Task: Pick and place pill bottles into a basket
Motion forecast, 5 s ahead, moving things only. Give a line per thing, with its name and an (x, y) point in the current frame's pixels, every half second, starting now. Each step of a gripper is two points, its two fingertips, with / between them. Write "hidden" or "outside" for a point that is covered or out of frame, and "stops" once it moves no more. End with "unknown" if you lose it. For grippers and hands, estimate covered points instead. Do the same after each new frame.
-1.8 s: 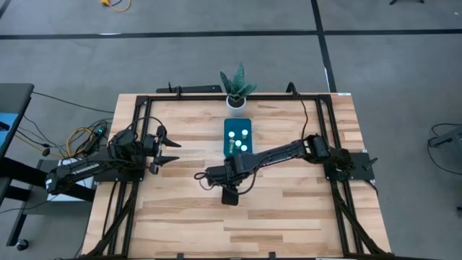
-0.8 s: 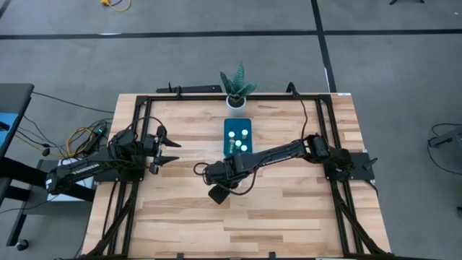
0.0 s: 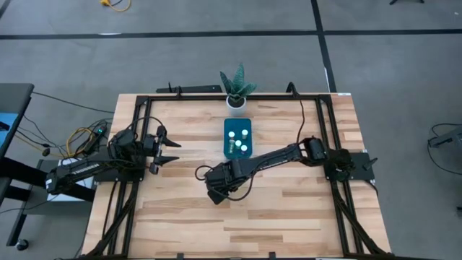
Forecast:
robot's right gripper: (224, 191)/(230, 186) (224, 192)/(230, 187) (224, 192)/(230, 187) (224, 198)/(229, 192) (225, 196)/(228, 194) (219, 191)/(222, 188) (230, 140)/(233, 137) (228, 121)/(232, 119) (226, 124)/(229, 121) stops

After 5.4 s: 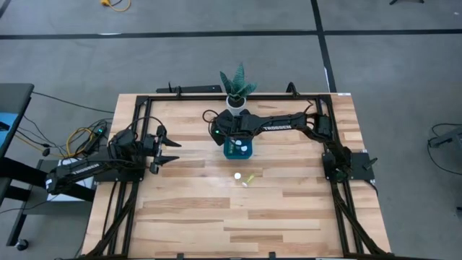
robot's right gripper: (226, 125)/(230, 123) (226, 125)/(229, 123) (225, 126)/(229, 122) (224, 126)/(228, 123) (223, 135)/(225, 130) (254, 166)/(253, 160) (257, 181)/(254, 175) (252, 181)/(248, 176) stops

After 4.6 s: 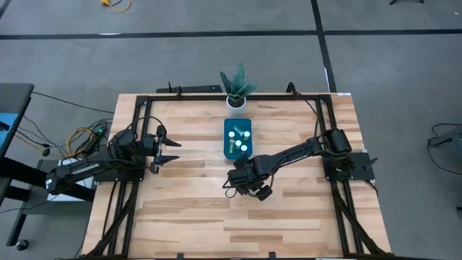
robot's right gripper: (251, 183)/(247, 178) (250, 184)/(248, 180) (255, 185)/(254, 180) (240, 153)/(241, 148) (225, 146)/(228, 142) (227, 146)/(230, 143) (230, 149)/(232, 146) (228, 154)/(231, 150) stops

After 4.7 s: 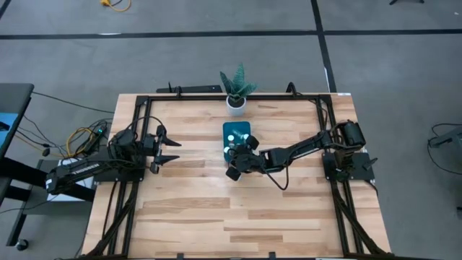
robot's right gripper: (228, 154)/(231, 150) (228, 154)/(230, 150) (227, 156)/(232, 149) (224, 156)/(228, 149) (231, 185)/(232, 176) (238, 183)/(238, 174) (236, 186)/(236, 175) (237, 182)/(237, 171) stops

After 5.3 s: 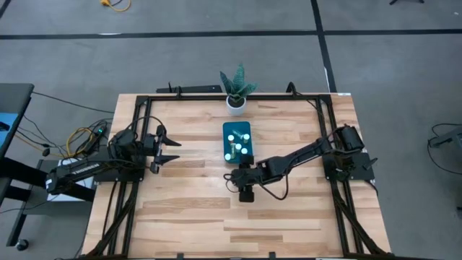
robot's right gripper: (235, 184)/(235, 175) (233, 182)/(234, 174) (233, 180)/(233, 176) (231, 180)/(232, 176) (231, 179)/(232, 175) (231, 181)/(231, 174) (228, 181)/(229, 173) (226, 182)/(226, 174) (225, 179)/(226, 174) (216, 170)/(217, 164) (233, 128)/(236, 123)

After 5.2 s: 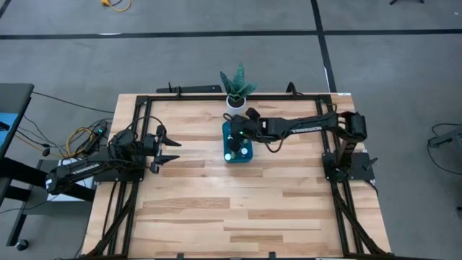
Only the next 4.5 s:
robot's right gripper: (231, 129)/(234, 125) (230, 129)/(232, 124) (228, 133)/(230, 128) (228, 132)/(230, 127) (228, 132)/(230, 127) (226, 133)/(229, 125) (225, 122)/(229, 114) (286, 125)/(287, 115) (301, 131)/(302, 122) (289, 159)/(288, 150)

